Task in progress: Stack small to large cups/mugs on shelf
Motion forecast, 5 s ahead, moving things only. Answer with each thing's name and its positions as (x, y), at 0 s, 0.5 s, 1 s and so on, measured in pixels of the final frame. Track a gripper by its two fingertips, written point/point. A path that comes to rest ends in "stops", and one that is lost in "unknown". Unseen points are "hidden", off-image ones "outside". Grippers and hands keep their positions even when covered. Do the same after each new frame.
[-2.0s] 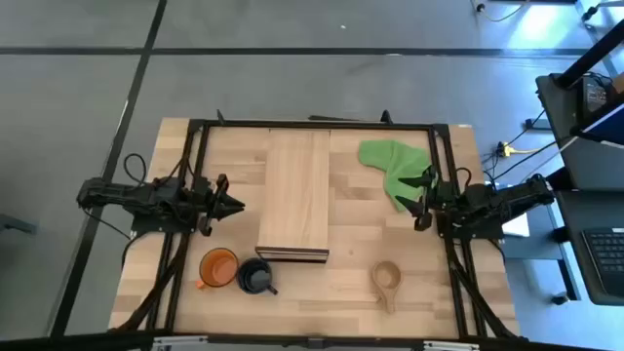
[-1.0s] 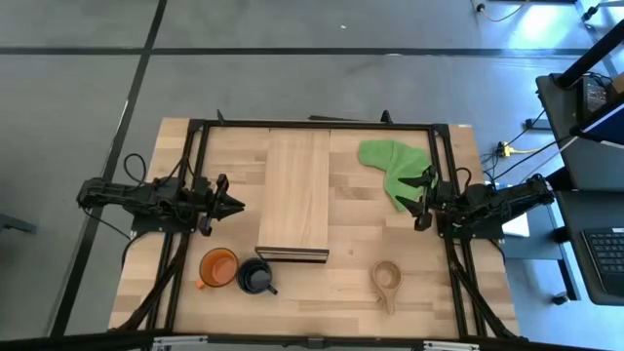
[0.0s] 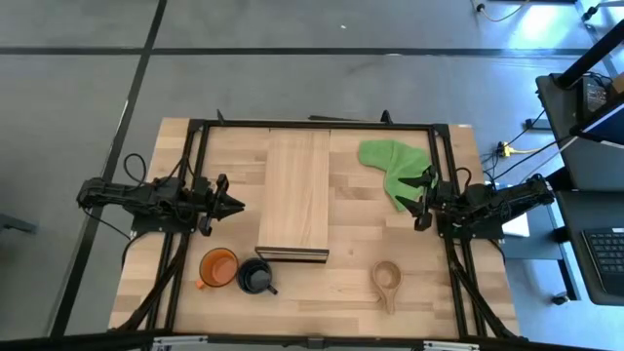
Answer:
robot's left gripper: (245, 207)/(244, 209) (245, 207)/(244, 209) (245, 196)/(245, 200) (212, 182)/(209, 184) (198, 169)/(195, 171) (220, 205)/(220, 207) (223, 235)/(221, 238) (215, 246)/(214, 249) (219, 244)/(218, 255) stops

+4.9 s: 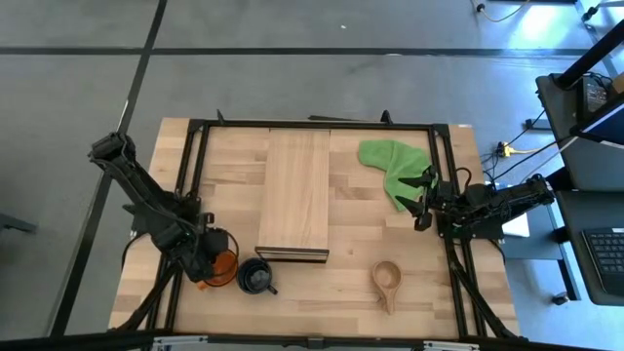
orange mug: (217, 268) (216, 264) (215, 252) (237, 199) (273, 157) (285, 146) (292, 139) (292, 138) (295, 143) stops
robot's left gripper: (220, 245)/(220, 255) (219, 254)/(219, 256) (216, 233)/(216, 234) (237, 180)/(237, 180) (273, 134)/(273, 135) (296, 124)/(296, 124) (294, 126)/(294, 126) (293, 124)/(294, 126) (296, 127)/(296, 129) (298, 121)/(298, 124) (287, 124)/(288, 126)

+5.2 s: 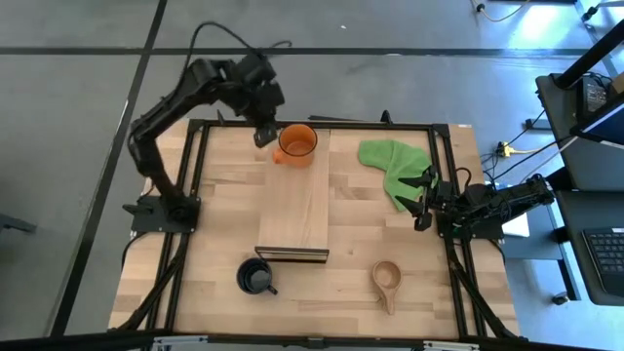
robot's left gripper: (279, 130)/(279, 130) (280, 168)/(280, 168) (282, 170)/(282, 170) (280, 165)/(280, 165) (281, 165)/(281, 165) (278, 155)/(278, 155) (278, 150)/(278, 150) (281, 147)/(281, 147) (276, 149)/(276, 149) (279, 145)/(279, 145) (276, 161)/(276, 161)
robot's right gripper: (396, 196)/(398, 180) (396, 196)/(398, 180) (396, 196)/(398, 180) (397, 193)/(400, 177) (400, 188)/(398, 176) (365, 190)/(366, 177) (348, 173)/(352, 161) (349, 170)/(353, 158) (351, 159)/(355, 148) (350, 163)/(353, 152) (351, 161)/(353, 153)

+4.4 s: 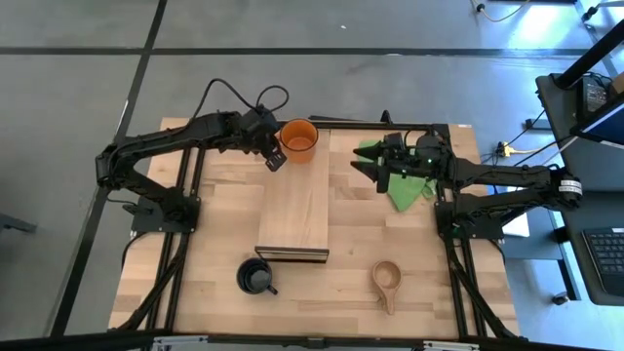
robot's left gripper: (278, 144)/(278, 144) (279, 158)/(279, 158) (271, 186)/(271, 186) (277, 206)/(277, 206) (263, 234)/(263, 234) (225, 243)/(225, 243) (225, 244)/(225, 244) (234, 254)/(234, 257) (238, 261)/(239, 265) (241, 266)/(244, 270) (240, 267)/(244, 271)
robot's right gripper: (350, 163)/(353, 152) (351, 163)/(353, 152) (352, 154)/(353, 152) (374, 157)/(365, 145) (374, 195)/(361, 175) (328, 205)/(319, 181) (315, 187)/(314, 165) (315, 188)/(316, 168) (315, 188)/(317, 168) (316, 181)/(319, 161) (317, 183)/(320, 163)

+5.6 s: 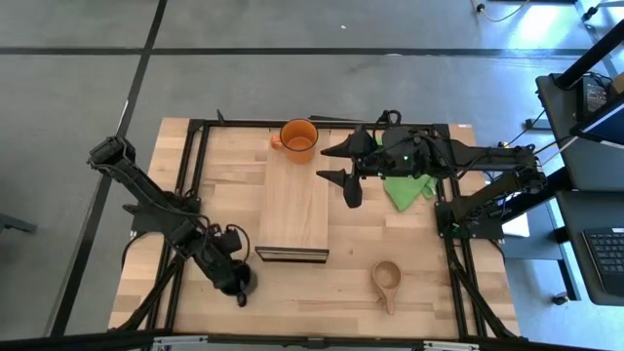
dark blue mug: (238, 281) (231, 271) (220, 271) (216, 273) (216, 273) (216, 273) (216, 273) (218, 267) (225, 237) (232, 207) (249, 191)
robot's left gripper: (232, 262)/(232, 263) (229, 257)/(229, 257) (223, 257)/(223, 257) (221, 259)/(220, 261) (225, 251)/(223, 257) (216, 255)/(220, 259) (201, 262)/(206, 265) (202, 265)/(207, 268) (208, 261)/(208, 262) (213, 221)/(213, 221) (258, 181)/(258, 181)
robot's right gripper: (317, 173)/(321, 154) (317, 163)/(321, 146) (317, 162)/(321, 144) (317, 161)/(322, 144) (318, 163)/(322, 145) (318, 160)/(322, 142) (319, 158)/(321, 140) (319, 158)/(321, 140) (319, 158)/(321, 140) (326, 161)/(328, 142) (347, 161)/(353, 145)

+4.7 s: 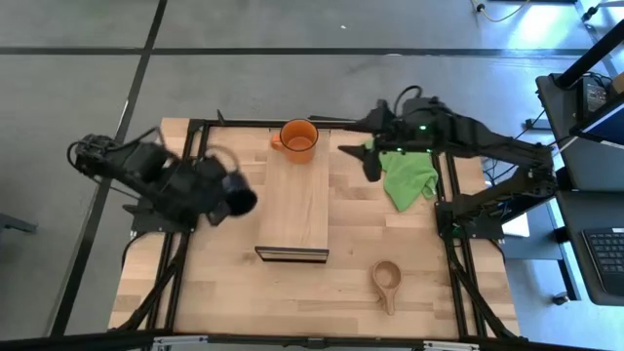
dark blue mug: (235, 195) (258, 189) (279, 188) (283, 206) (283, 215) (286, 211) (288, 207) stops
robot's left gripper: (228, 196)/(228, 196) (269, 175)/(269, 175) (273, 177)/(273, 177) (282, 193)/(282, 193) (284, 199)/(284, 199) (285, 197)/(285, 197) (286, 190)/(286, 191) (287, 184)/(287, 187) (268, 178)/(269, 181) (264, 196)/(265, 198) (264, 199)/(264, 202)
robot's right gripper: (338, 149)/(343, 130) (339, 173)/(346, 158) (327, 191)/(332, 179) (327, 191)/(332, 178) (327, 191)/(332, 178) (327, 191)/(332, 178) (327, 192)/(332, 178) (327, 192)/(332, 178) (326, 201)/(330, 190) (321, 201)/(325, 192) (321, 208)/(325, 203)

